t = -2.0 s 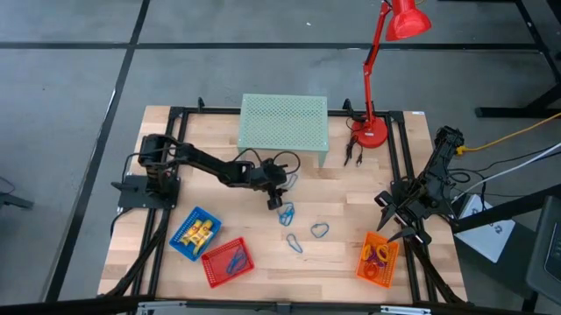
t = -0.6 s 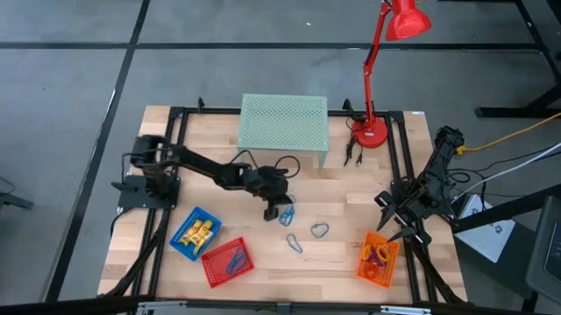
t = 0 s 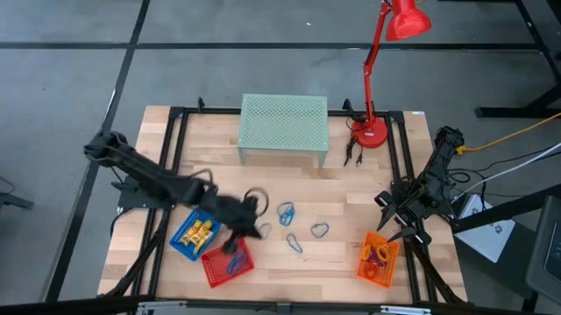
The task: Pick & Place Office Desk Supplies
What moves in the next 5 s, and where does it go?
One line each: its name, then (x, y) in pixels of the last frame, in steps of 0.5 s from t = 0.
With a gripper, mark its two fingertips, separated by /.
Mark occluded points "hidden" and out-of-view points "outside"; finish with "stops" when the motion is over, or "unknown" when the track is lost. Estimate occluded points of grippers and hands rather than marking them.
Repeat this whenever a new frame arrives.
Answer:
light blue carabiner: (264, 231) (240, 270) hidden hidden hidden (225, 259) (225, 259) (225, 259) (225, 259) hidden hidden
robot's left gripper: (264, 238)/(264, 238) (234, 272)/(234, 272) (229, 269)/(229, 270) (233, 257)/(233, 266) (263, 240)/(262, 251) (288, 237)/(285, 246) (294, 246)/(290, 255) (293, 244)/(289, 252) (289, 248)/(288, 251) (283, 252)/(283, 252) (256, 262)/(255, 262)

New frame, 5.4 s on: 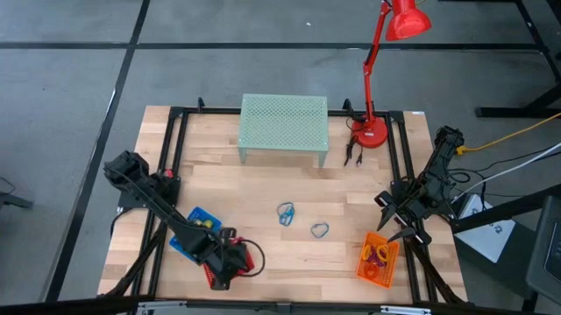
blue rounded carabiner: (286, 209) (286, 209) (286, 209) (286, 209) (286, 209) (286, 209) hidden (234, 259) (234, 257) (233, 254) (232, 253)
robot's left gripper: (234, 267)/(234, 267) (235, 259)/(234, 264) (253, 235)/(252, 244) (278, 205)/(279, 213) (278, 204)/(279, 211) (272, 209)/(272, 209) (257, 190)/(257, 190) (243, 241)/(243, 241) (233, 257)/(233, 257) (232, 248)/(233, 253) (254, 230)/(255, 239)

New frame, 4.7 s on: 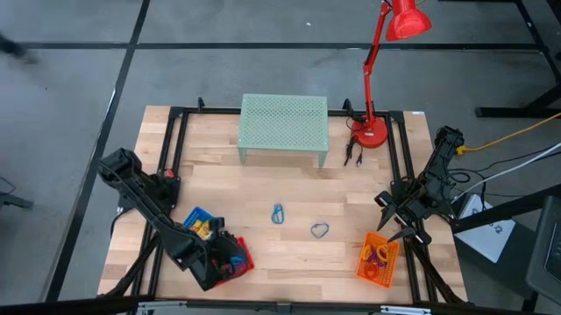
blue heart-shaped carabiner: (320, 230) (320, 230) (320, 230) (320, 230) (320, 230) (320, 230) (320, 230) (320, 230) (311, 234) (287, 243) (264, 252)
robot's left gripper: (235, 244)/(235, 252) (274, 231)/(274, 240) (289, 226)/(287, 234) (290, 231)/(287, 239) (290, 230)/(287, 238) (273, 218)/(271, 228) (246, 203)/(246, 212) (244, 206)/(244, 214) stops
robot's right gripper: (388, 242)/(378, 231) (388, 242)/(378, 231) (388, 242)/(378, 231) (387, 240)/(377, 229) (378, 205)/(373, 192) (364, 194)/(362, 184) (335, 207)/(335, 197) (323, 234)/(323, 224) (323, 239)/(323, 230) (313, 234)/(313, 233) (270, 246)/(270, 246)

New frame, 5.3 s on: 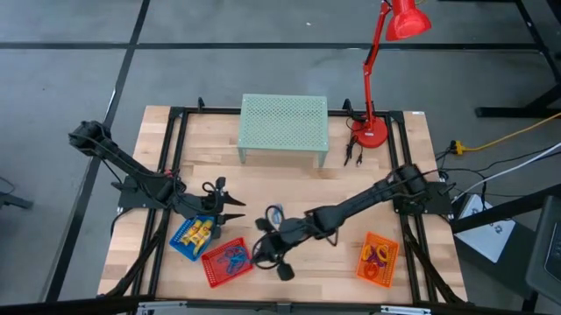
blue heart-shaped carabiner: (250, 257) (236, 261) stops
robot's left gripper: (245, 207)/(245, 216) (245, 205)/(244, 213) (245, 205)/(244, 214) (245, 205)/(244, 214) (245, 205)/(244, 214) (245, 205)/(244, 213) (244, 206)/(244, 214) (266, 202)/(267, 210) (278, 209)/(277, 216) (281, 222)/(280, 226) (279, 221)/(278, 223)
robot's right gripper: (251, 261)/(251, 261) (242, 270)/(242, 270) (239, 270)/(239, 270) (238, 271)/(235, 266) (231, 270)/(224, 254) (228, 264)/(223, 249) (256, 254)/(256, 237) (302, 229)/(308, 216) stops

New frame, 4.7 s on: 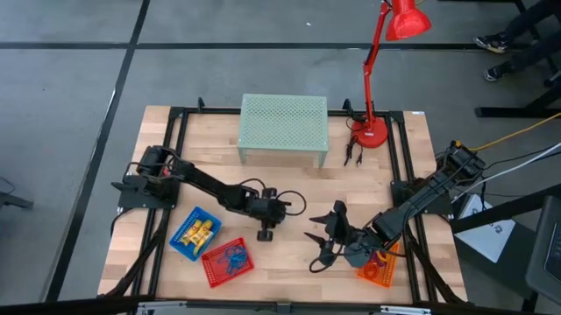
blue D-shaped carabiner: hidden hidden hidden hidden hidden hidden (282, 219) (282, 219) (282, 219) (277, 222) (270, 225)
robot's left gripper: (280, 219)/(279, 225) (280, 222)/(280, 223) (287, 223)/(287, 224) (290, 220)/(289, 226) (284, 223)/(283, 229) (284, 225)/(283, 231) (283, 226)/(282, 231) (285, 225)/(284, 229) (285, 225)/(284, 229) (286, 229)/(286, 230) (287, 210)/(287, 210)

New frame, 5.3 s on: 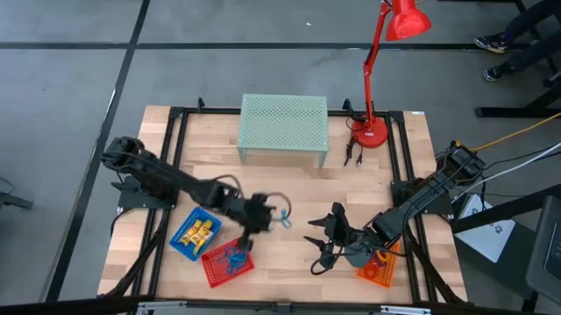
blue D-shaped carabiner: (266, 227) (251, 246) (236, 264) (237, 257) stops
robot's left gripper: (271, 227)/(271, 227) (242, 266)/(242, 266) (238, 264)/(238, 264) (232, 261)/(231, 268) (255, 231)/(254, 238) (273, 222)/(272, 229) (281, 219)/(279, 226) (282, 215)/(280, 222) (286, 214)/(282, 220) (283, 217)/(279, 223) (284, 222)/(281, 226)
robot's right gripper: (304, 236)/(308, 223) (304, 236)/(308, 223) (304, 237)/(308, 223) (304, 237)/(308, 223) (304, 235)/(308, 222) (318, 247)/(321, 231) (339, 278)/(336, 258) (377, 271)/(365, 255) (379, 266)/(366, 251) stops

